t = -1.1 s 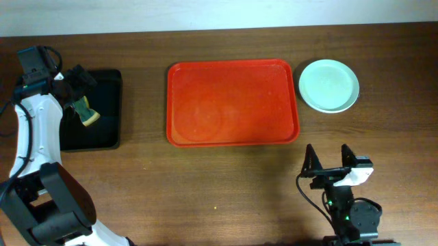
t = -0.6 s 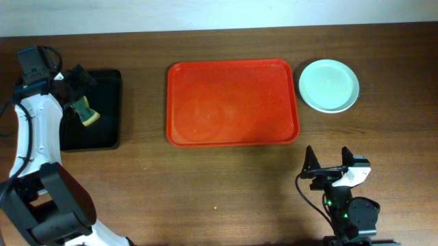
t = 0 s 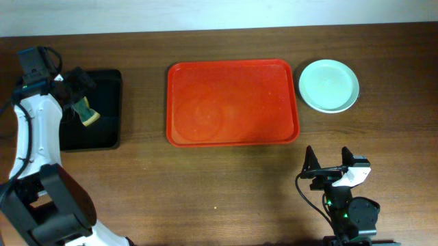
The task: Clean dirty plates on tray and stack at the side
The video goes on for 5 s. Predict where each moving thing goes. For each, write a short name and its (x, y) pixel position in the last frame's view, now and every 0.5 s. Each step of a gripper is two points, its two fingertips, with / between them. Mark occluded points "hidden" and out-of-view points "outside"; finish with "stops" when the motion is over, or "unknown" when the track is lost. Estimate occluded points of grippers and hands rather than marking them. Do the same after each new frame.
robot's left gripper: (63, 105)/(89, 83) (71, 107)/(113, 104) (102, 146)/(143, 149) (100, 147)/(142, 149) (108, 157)/(146, 154) stops

